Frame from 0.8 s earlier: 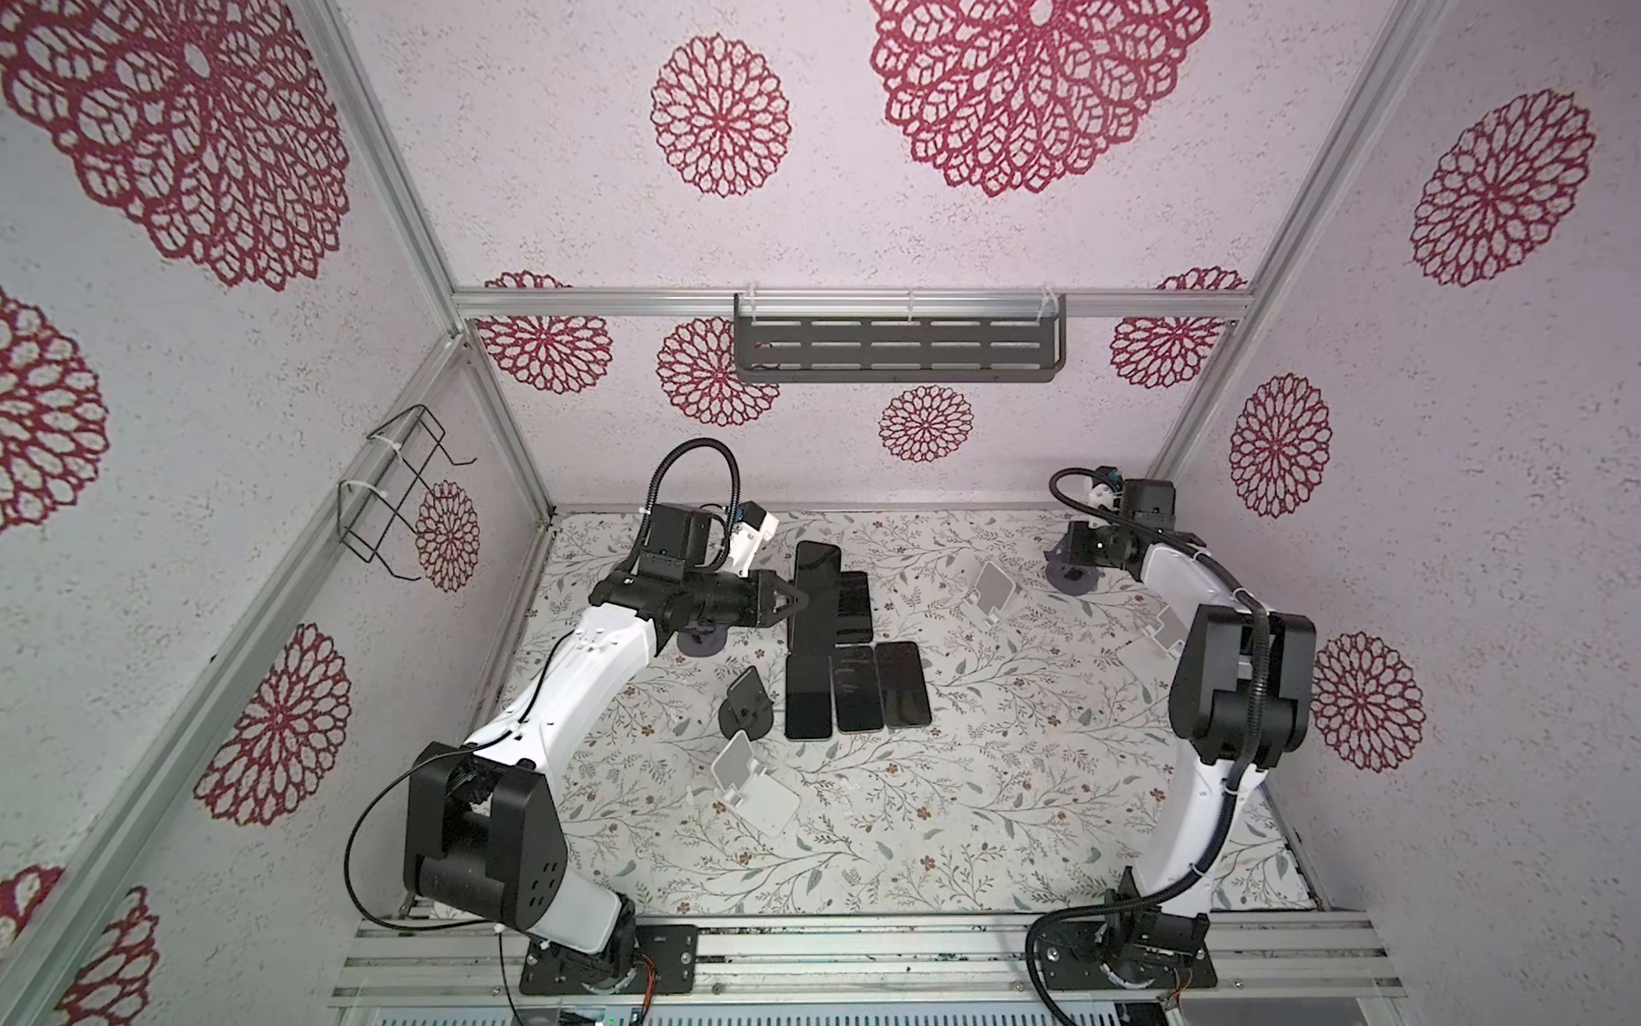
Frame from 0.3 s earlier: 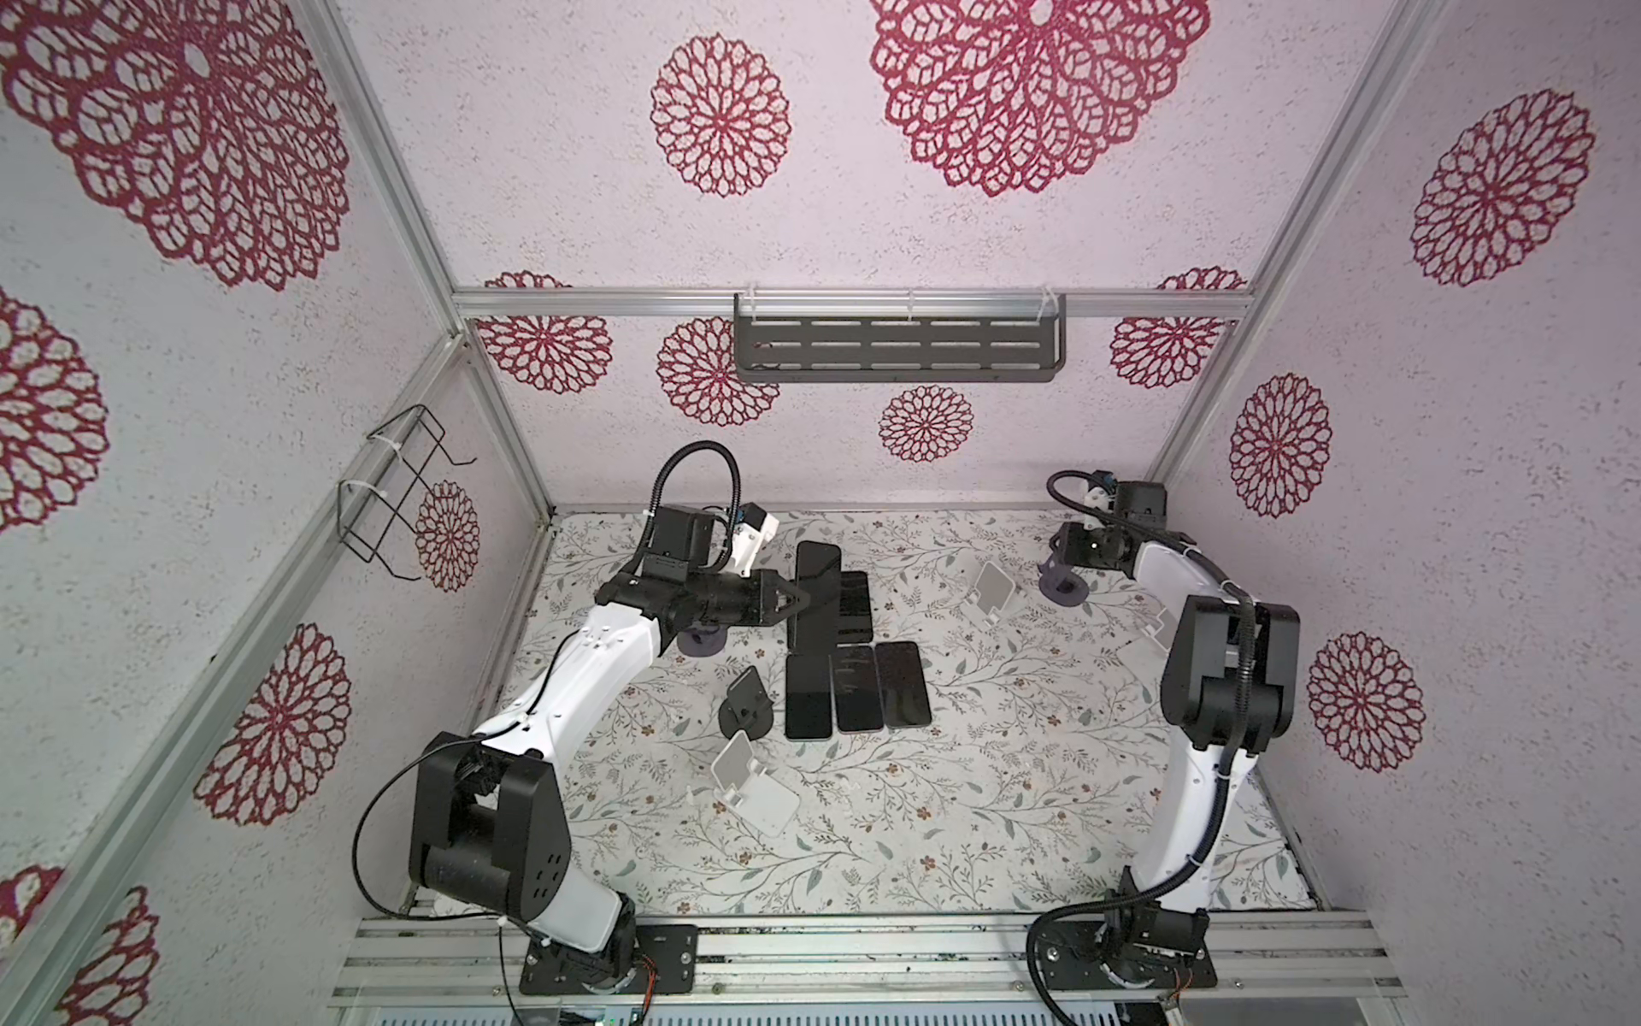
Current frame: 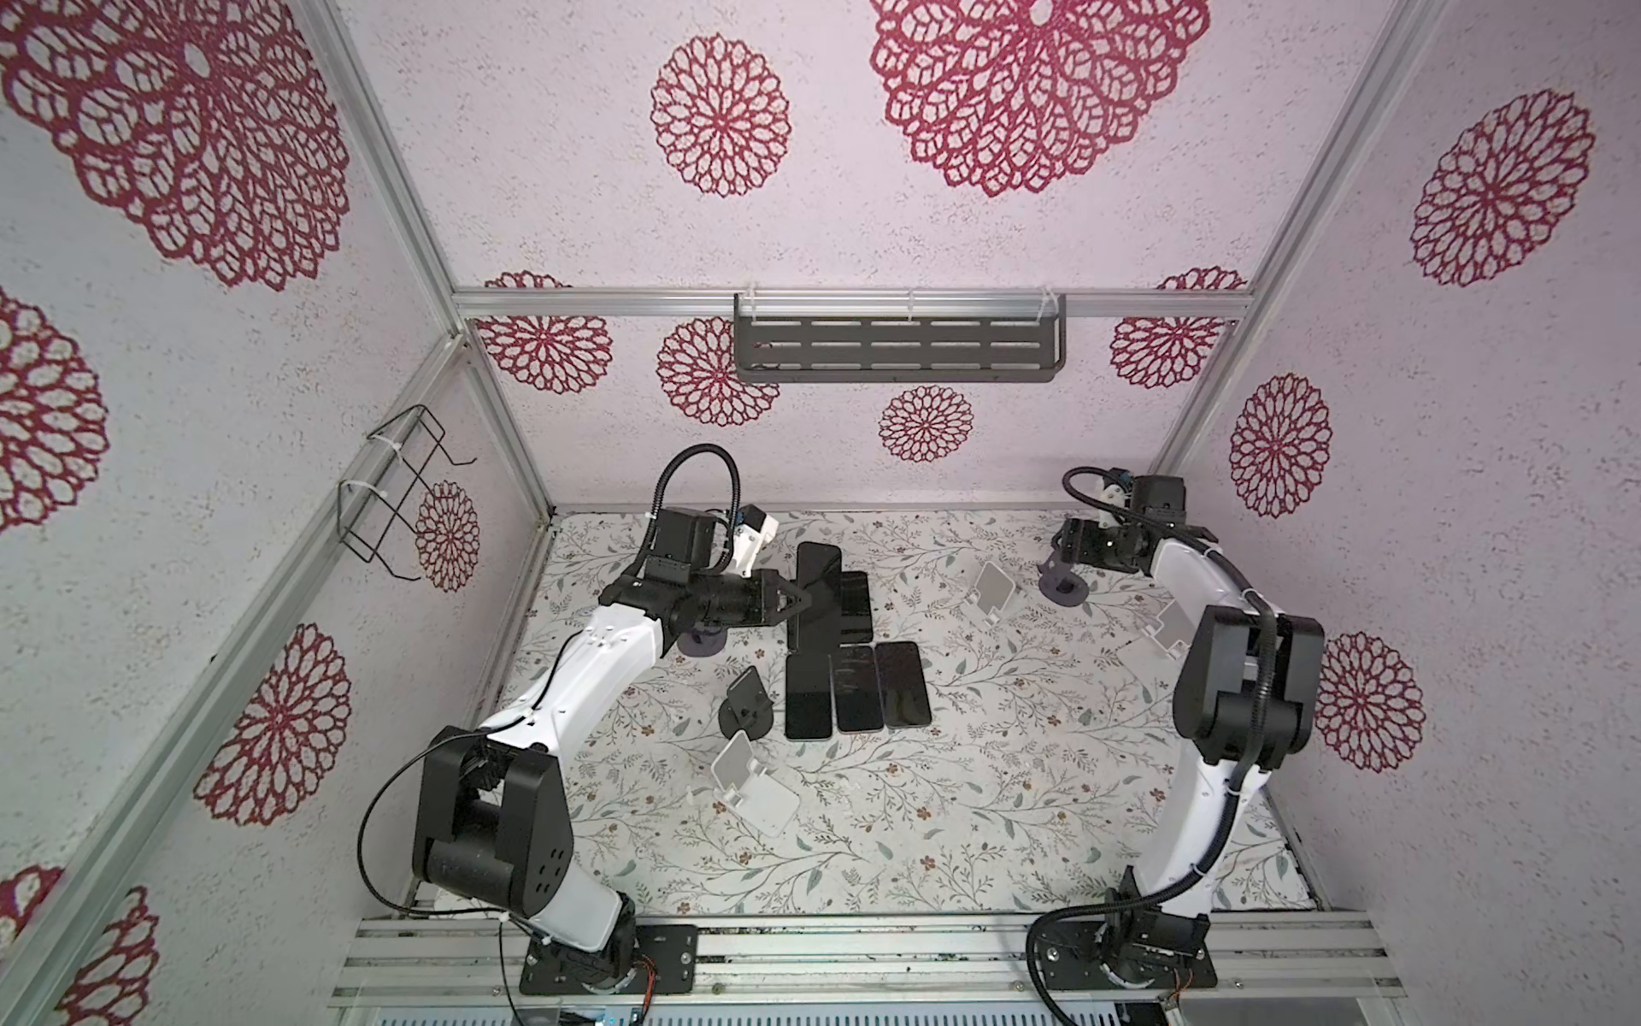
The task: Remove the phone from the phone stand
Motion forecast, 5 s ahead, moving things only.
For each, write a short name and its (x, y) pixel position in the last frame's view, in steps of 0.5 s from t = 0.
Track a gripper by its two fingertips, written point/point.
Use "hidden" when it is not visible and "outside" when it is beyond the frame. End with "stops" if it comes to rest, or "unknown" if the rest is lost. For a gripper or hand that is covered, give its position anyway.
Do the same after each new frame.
black phone: (815, 595) (817, 595) (818, 597) (816, 595) (813, 595) (842, 605) (870, 612) (880, 607) (891, 602) stops
robot's right gripper: (1055, 540)/(1096, 547) (930, 560)/(980, 556) (812, 645)/(864, 630) (806, 634)/(848, 625) (803, 631)/(843, 624) (807, 637)/(847, 630) (874, 625)/(915, 624) stops

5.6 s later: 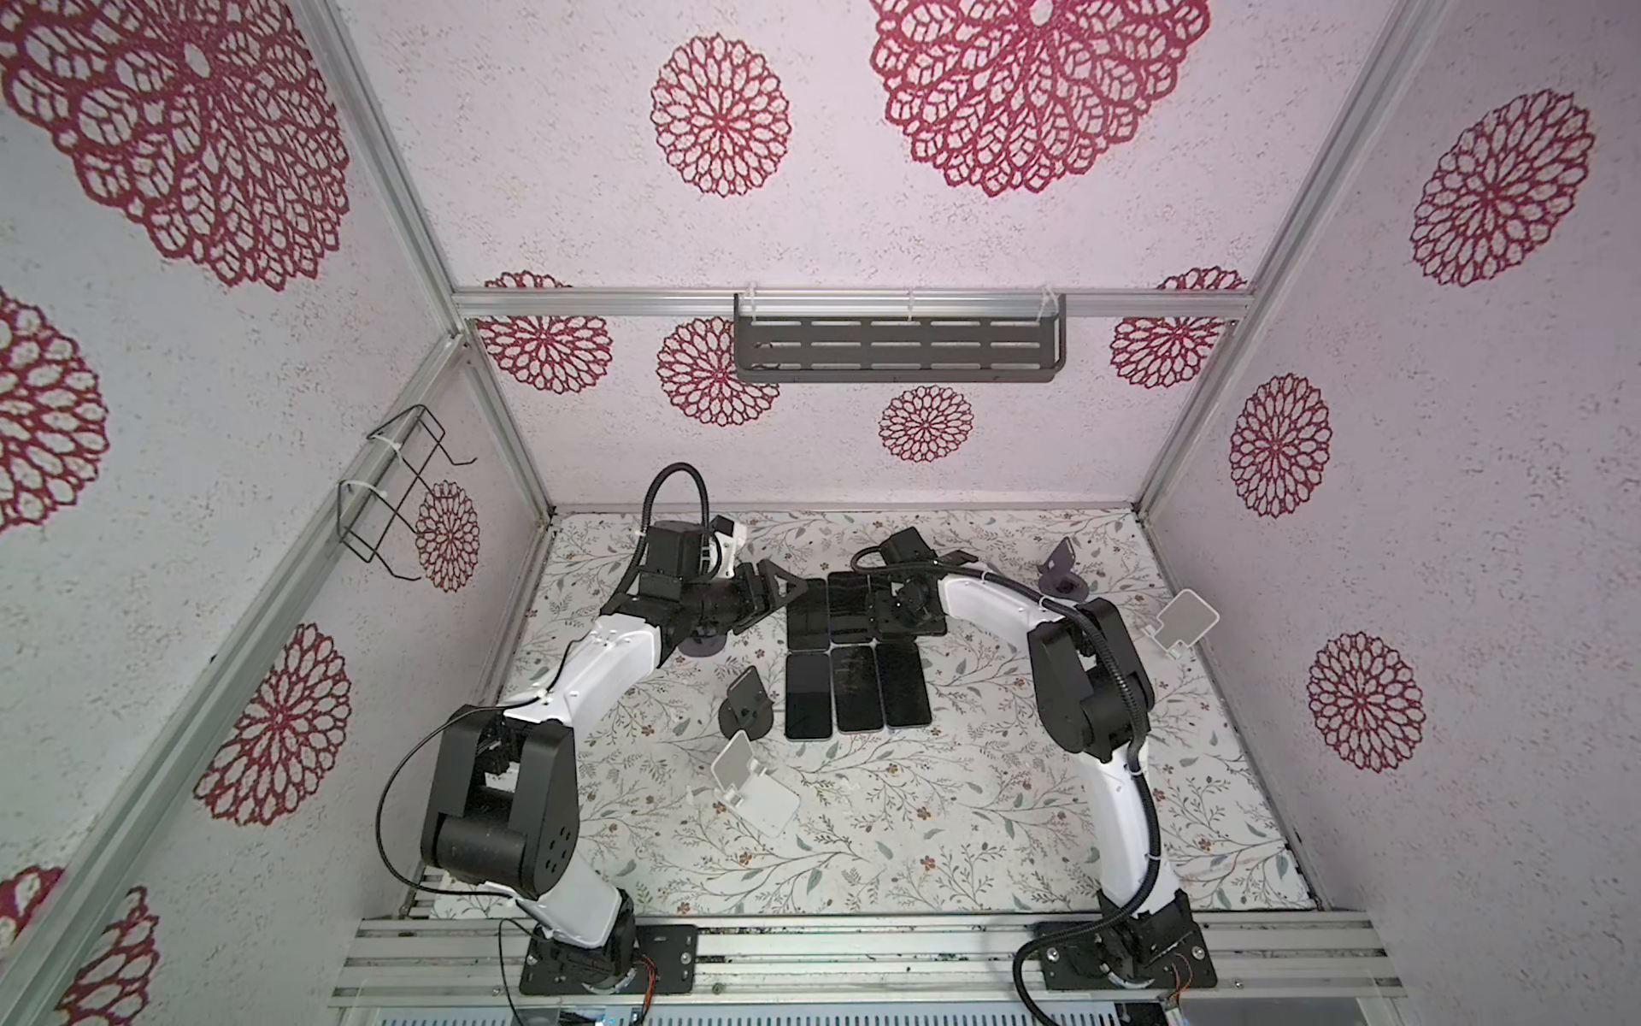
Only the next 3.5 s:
robot's left gripper: (779, 603)/(804, 585) (775, 603)/(802, 586) (696, 570)/(743, 562) (542, 687)/(610, 661) (532, 680)/(596, 656) (542, 652)/(606, 628) (559, 643)/(623, 624) (559, 643)/(623, 624)
robot's right gripper: (872, 626)/(916, 626) (881, 601)/(930, 595) (949, 648)/(1011, 627) (1046, 682)/(1117, 686) (1052, 665)/(1121, 670) (1061, 652)/(1129, 661) stops

